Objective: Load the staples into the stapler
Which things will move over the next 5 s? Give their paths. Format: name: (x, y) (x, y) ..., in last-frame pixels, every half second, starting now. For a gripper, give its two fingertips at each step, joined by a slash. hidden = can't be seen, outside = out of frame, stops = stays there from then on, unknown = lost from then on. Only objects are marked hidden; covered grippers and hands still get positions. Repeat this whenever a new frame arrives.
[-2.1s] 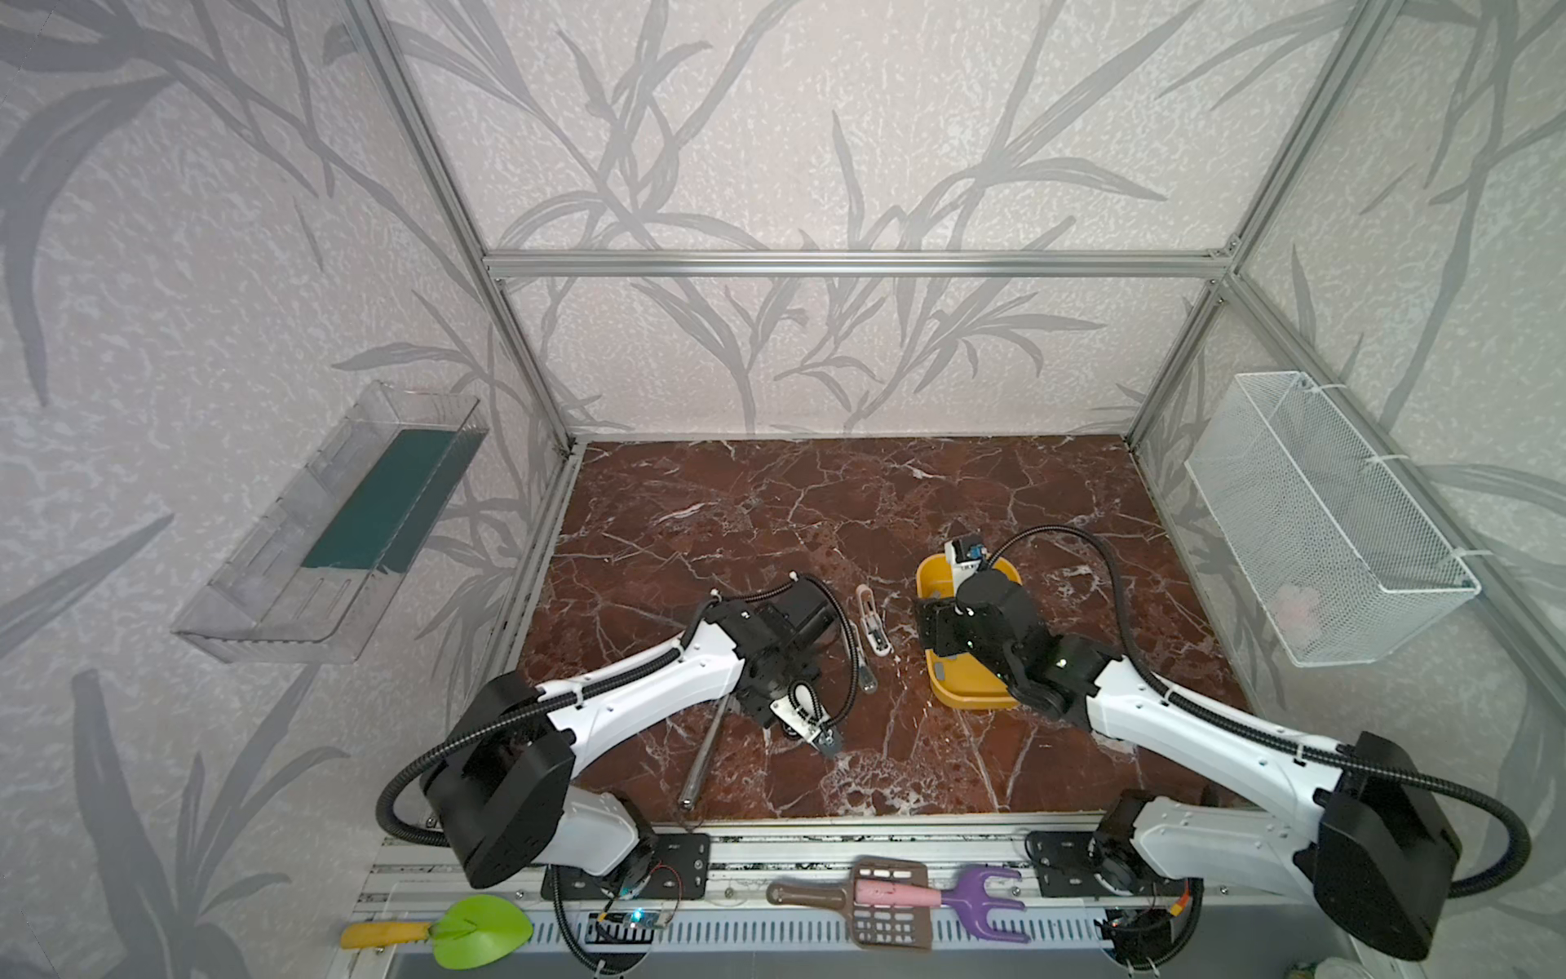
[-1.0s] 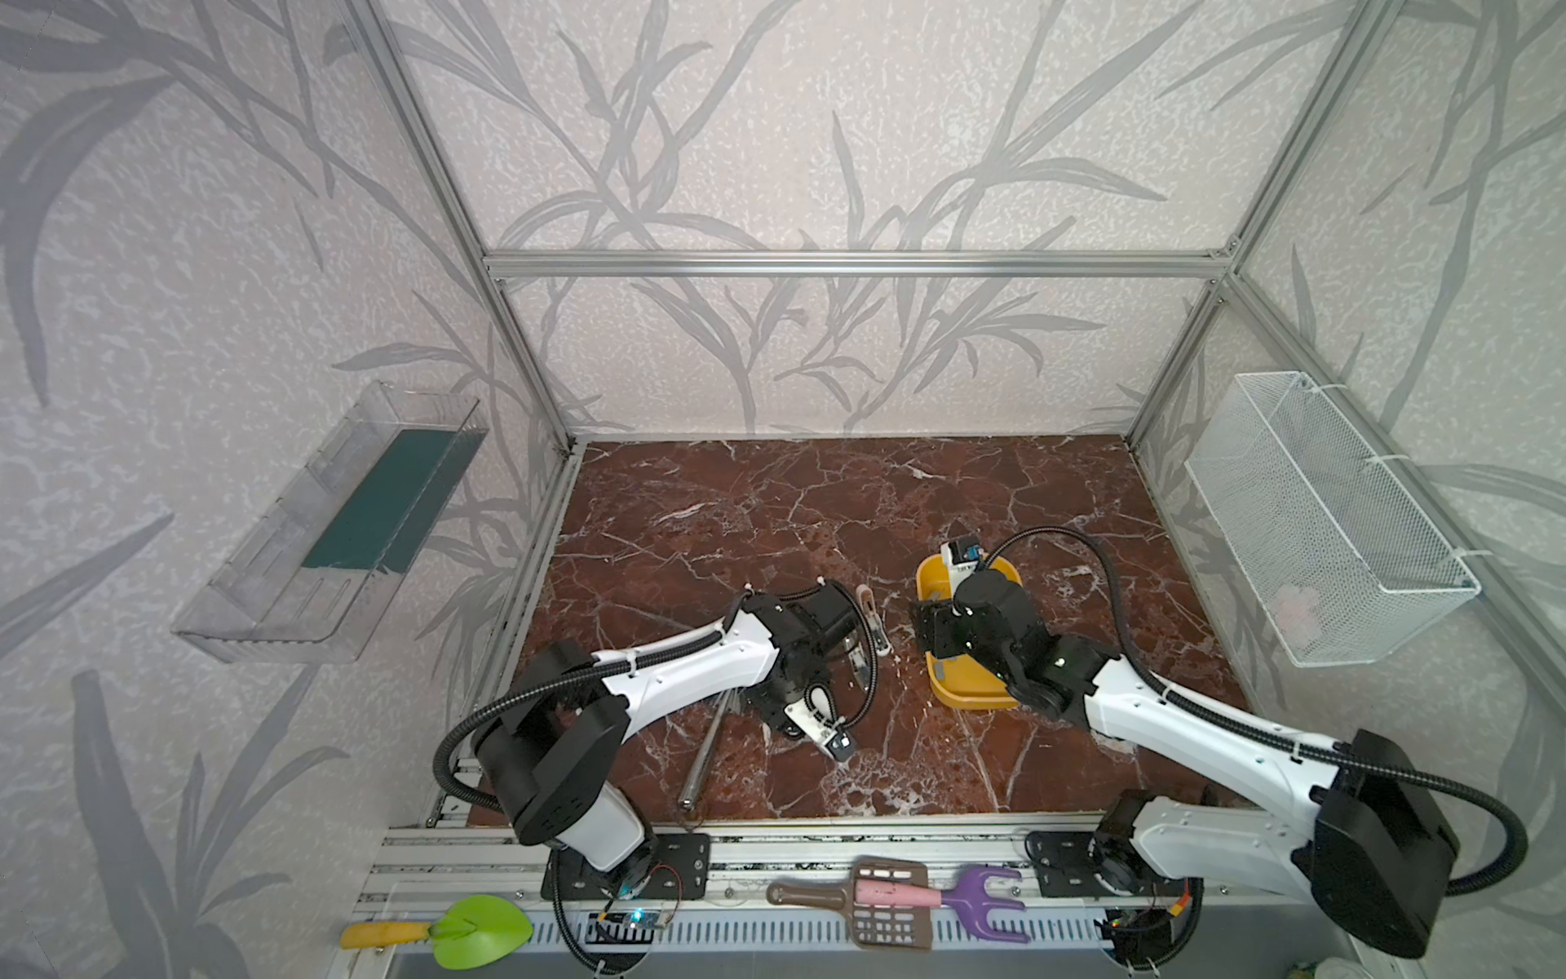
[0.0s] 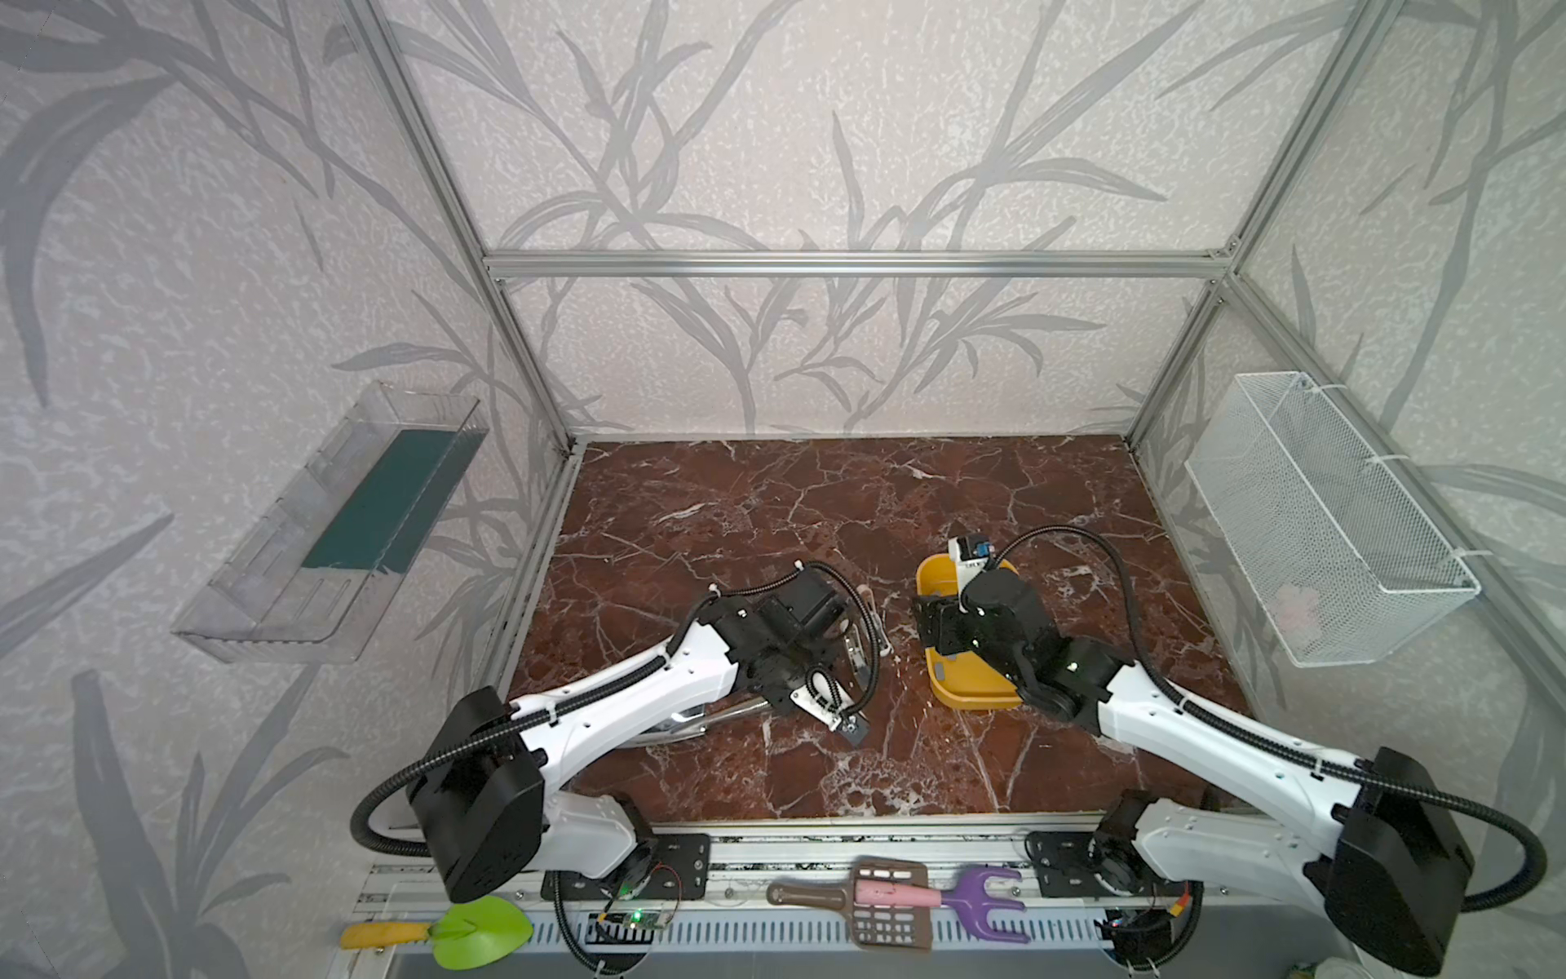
black stapler: (798, 680) (809, 657) (821, 641) (825, 631) (827, 629) (827, 629) (829, 622) (828, 610) stops
left gripper: (795, 700)/(812, 683) (810, 675)/(821, 654) (823, 656)/(830, 634) (827, 646)/(832, 624) (827, 644)/(832, 622) (827, 644)/(832, 622) (829, 635)/(832, 612) (828, 622)/(830, 600) stops
right gripper: (923, 634)/(918, 602) (894, 636)/(894, 607) (873, 637)/(878, 610) (870, 639)/(875, 612) (864, 641)/(869, 612) (864, 641)/(869, 612) (864, 636)/(869, 606) (864, 623)/(872, 595) (864, 617)/(874, 591) (875, 620)/(884, 593) (891, 617)/(900, 592)

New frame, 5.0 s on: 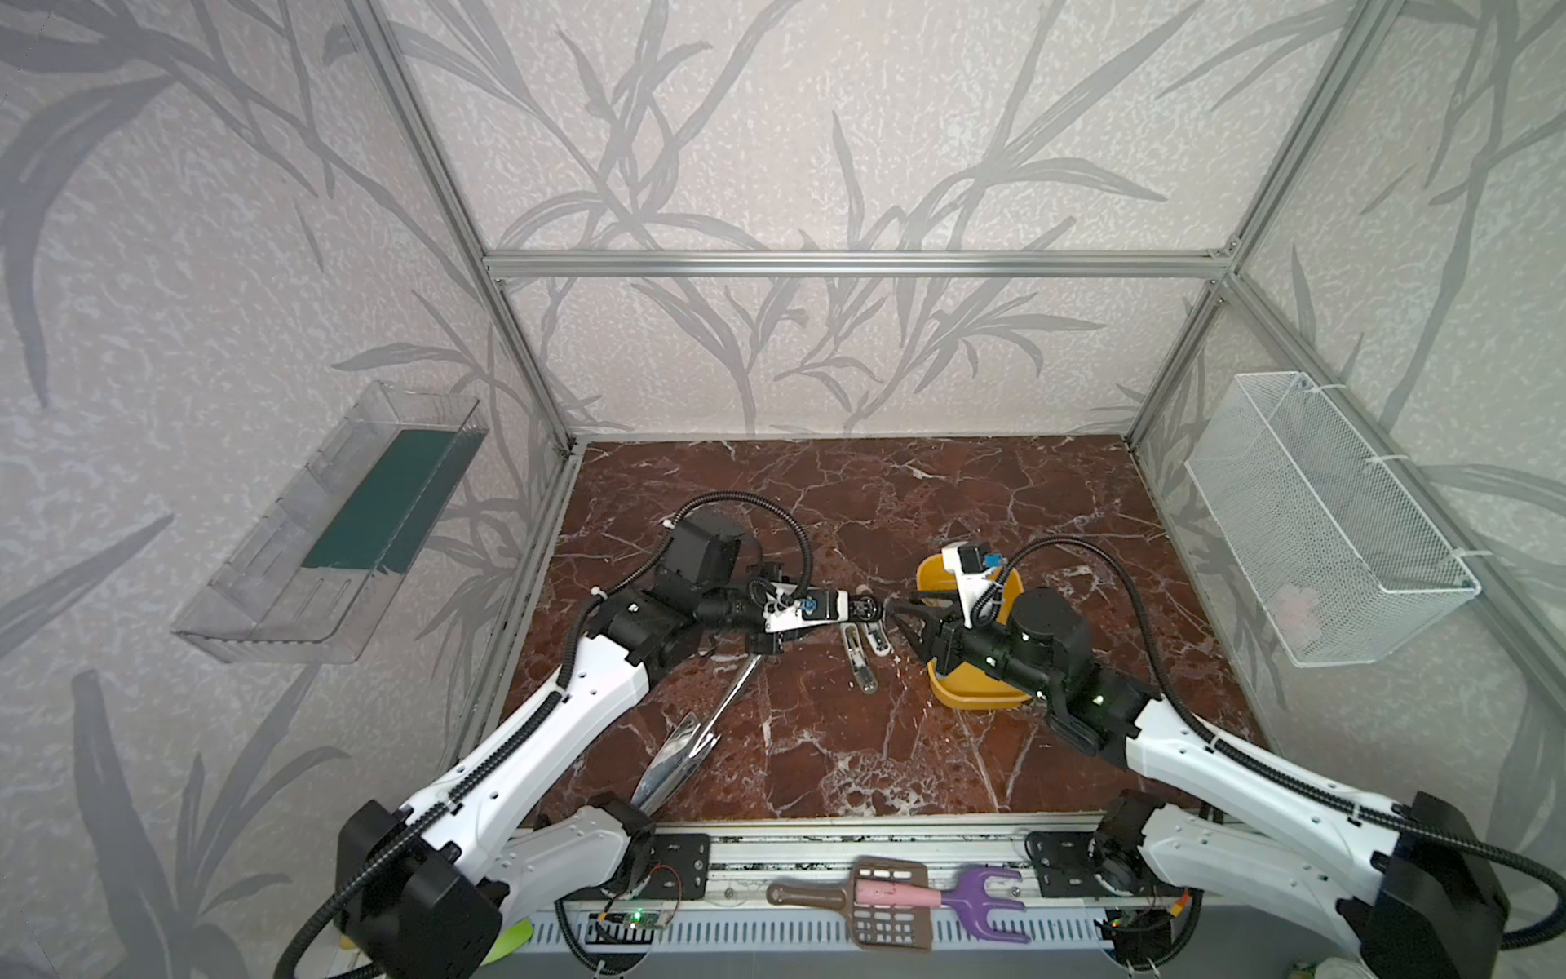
black stapler: (825, 609) (823, 613) (818, 635) (817, 649) (819, 655) (820, 656) (820, 656) (820, 656) (825, 653) (828, 645) (823, 627)
left gripper: (827, 619)/(827, 597) (825, 623)/(827, 601) (823, 647)/(827, 624) (820, 661)/(825, 639) (820, 667)/(827, 645) (820, 668)/(827, 646) (819, 668)/(826, 646) (815, 665)/(822, 643) (812, 658)/(820, 636) (787, 636)/(791, 616) (768, 607)/(768, 586)
right gripper: (891, 617)/(900, 592) (896, 628)/(915, 596) (882, 670)/(896, 636) (855, 680)/(867, 650) (839, 676)/(852, 651) (829, 672)/(841, 647) (826, 670)/(836, 648) (822, 667)/(831, 646) (817, 661)/(827, 641) (828, 658)/(837, 641) (843, 655)/(853, 638)

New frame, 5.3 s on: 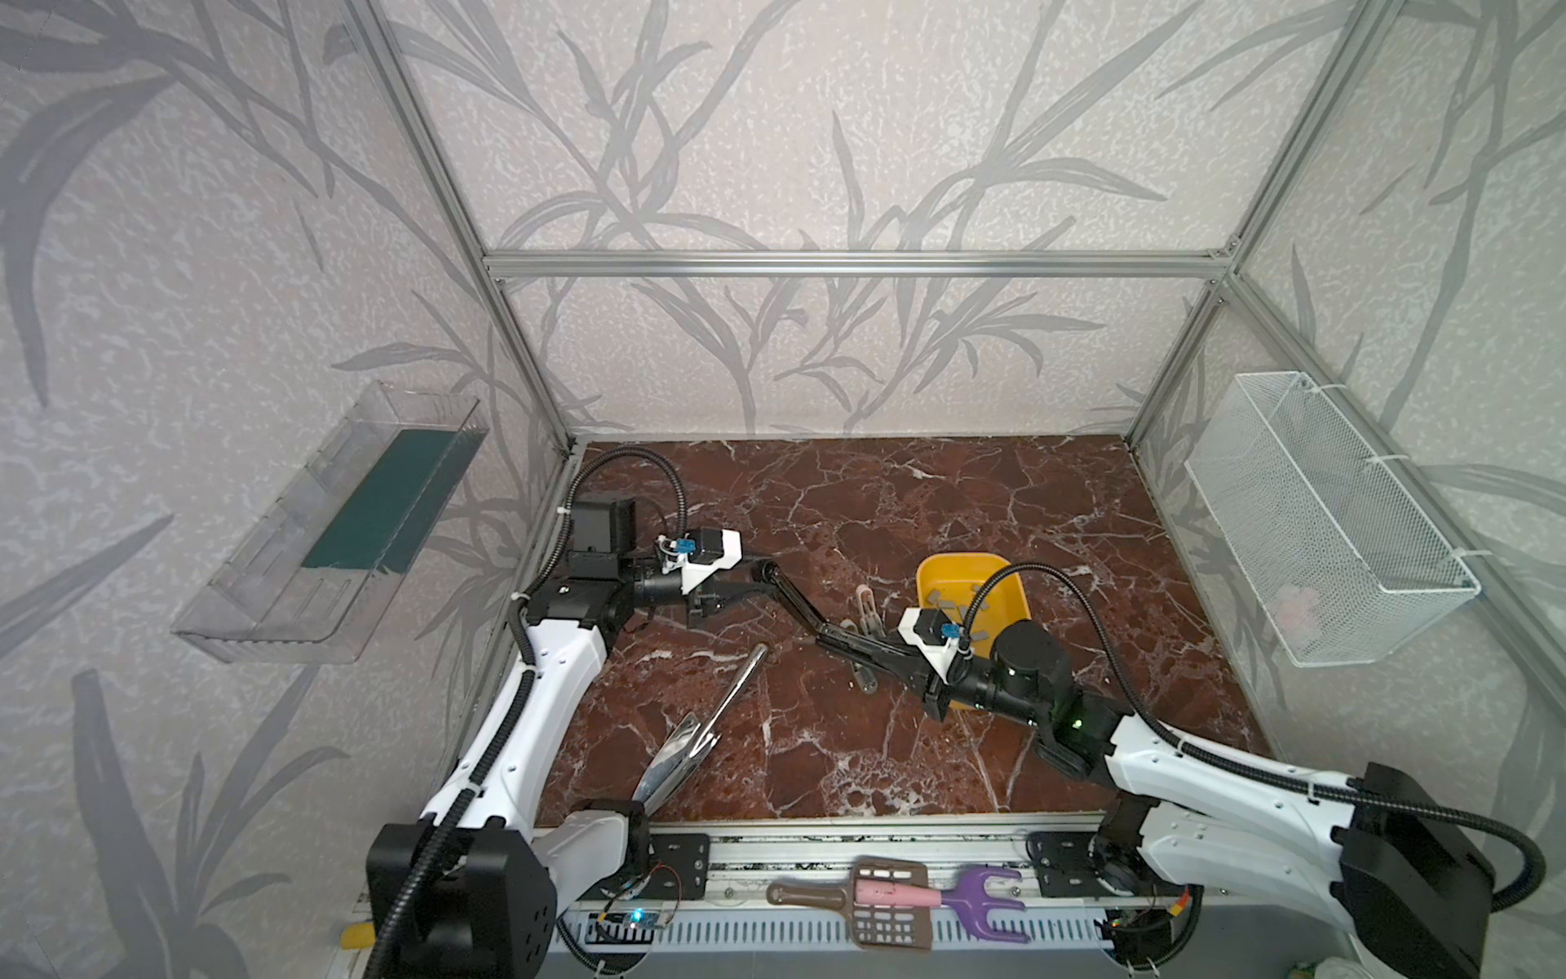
black stapler: (820, 617) (843, 604) (871, 590) (834, 624) (822, 640) (819, 649) stops
left gripper: (759, 592)/(756, 570) (755, 565)/(748, 546) (746, 534)/(736, 519) (746, 534)/(736, 519) (746, 534)/(736, 519) (746, 534)/(736, 519) (746, 534)/(736, 519) (747, 529)/(737, 515) (750, 499)/(740, 489) (742, 510)/(732, 497) (726, 558)/(714, 534)
right gripper: (851, 653)/(861, 636) (873, 642)/(885, 626) (896, 627)/(910, 612) (847, 651)/(863, 638) (825, 663)/(843, 655) (817, 671)/(837, 664) (821, 675)/(840, 668) (821, 673)/(841, 668) (815, 670)/(838, 665) (852, 652)/(870, 644) (927, 622)/(932, 607)

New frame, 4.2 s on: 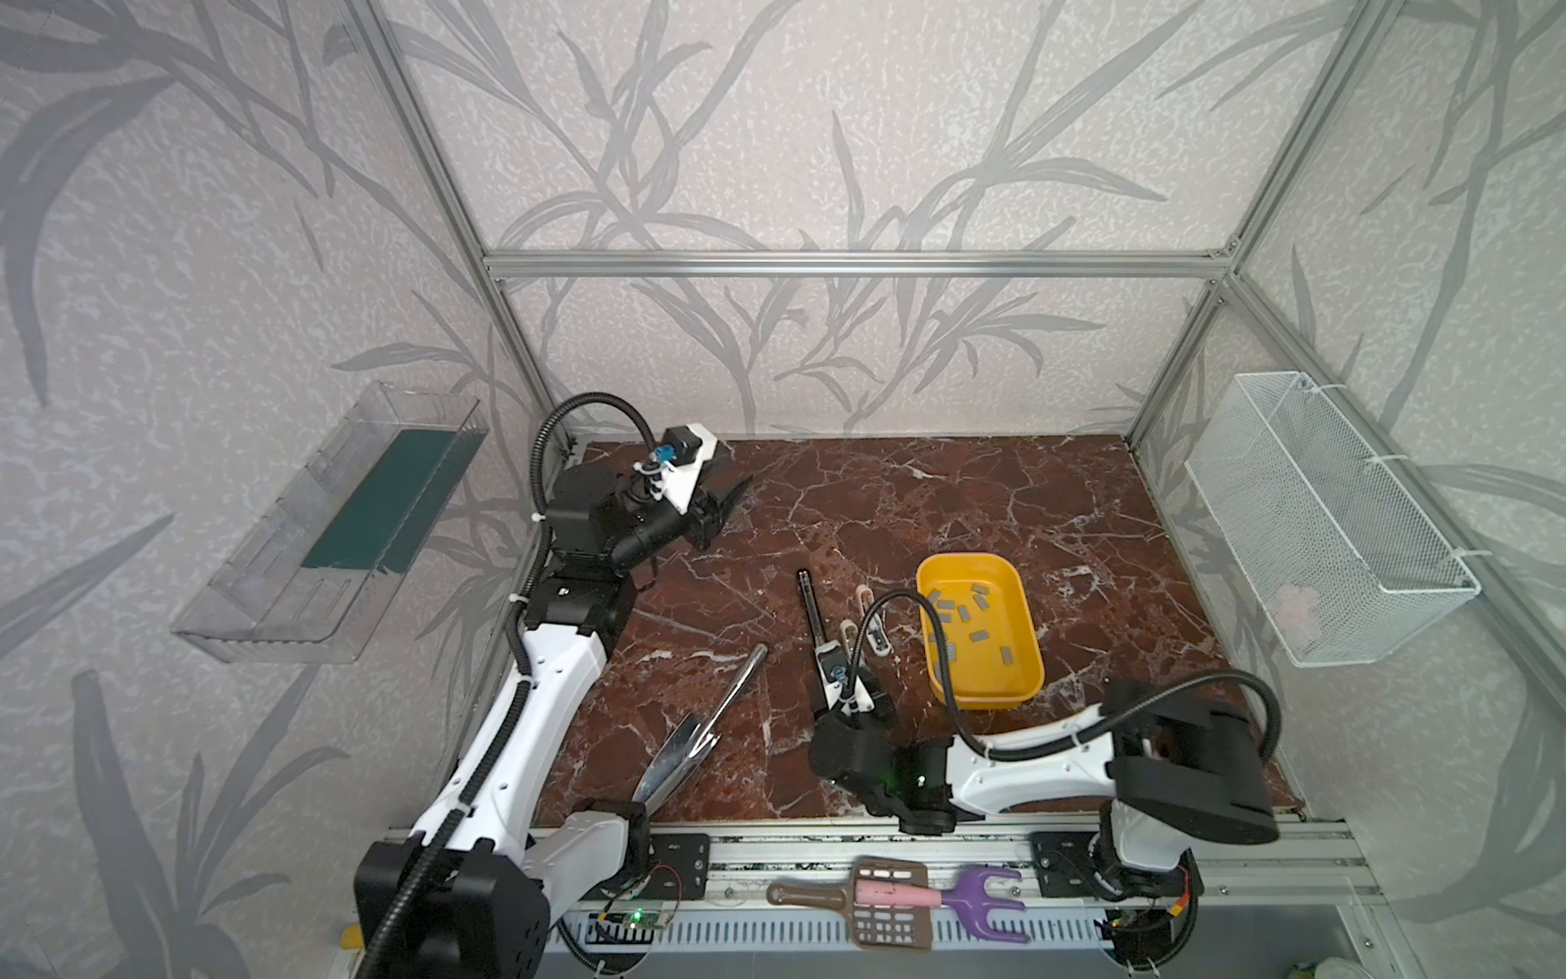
left gripper: (751, 485)/(741, 477) (734, 532)/(724, 514) (718, 580)/(706, 551) (713, 579)/(699, 548) (710, 565)/(696, 535) (713, 560)/(698, 529) (716, 562)/(702, 529) (718, 563)/(706, 530) (722, 566)/(710, 534) (725, 577)/(714, 545) (723, 614)/(716, 577)
right gripper: (812, 668)/(837, 663) (887, 638)/(899, 627) (961, 608)/(961, 590) (969, 606)/(972, 594) (960, 610)/(970, 607) (955, 615)/(969, 615) (953, 616)/(968, 616) (952, 614)/(966, 614) (954, 614)/(963, 614) (964, 614)/(969, 611) (971, 619)/(973, 611)

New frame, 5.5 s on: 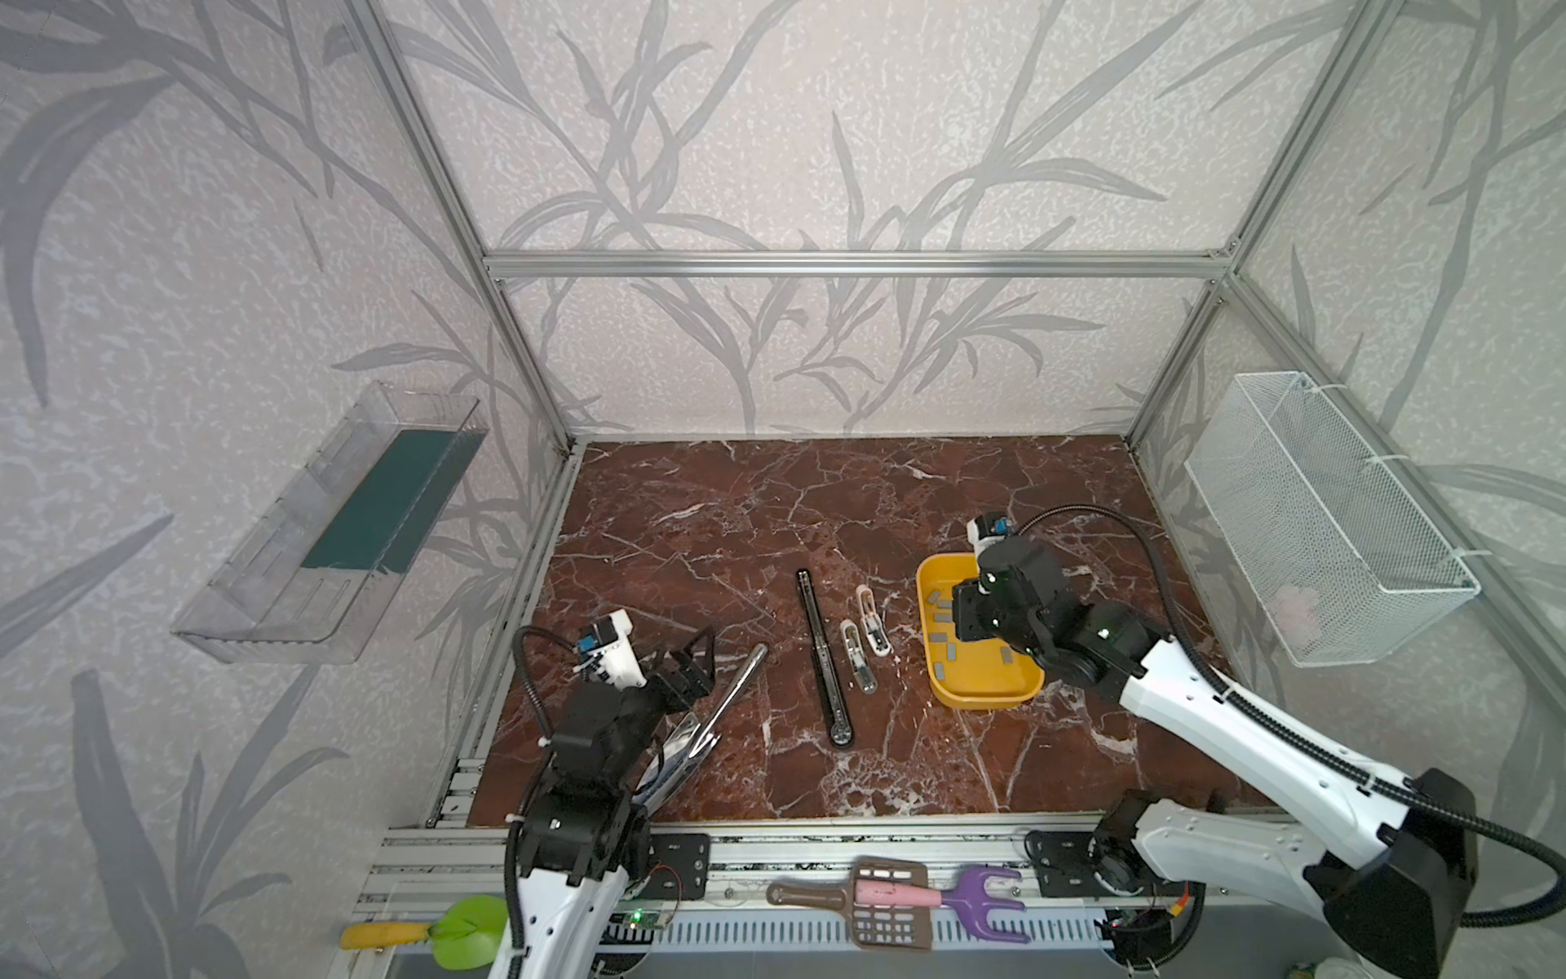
left gripper: (712, 673)/(712, 629) (734, 688)/(736, 653) stops
right gripper: (959, 631)/(959, 622) (925, 666)/(925, 656) (876, 690)/(876, 680) (827, 695)/(830, 685) (819, 687)/(824, 680) stops

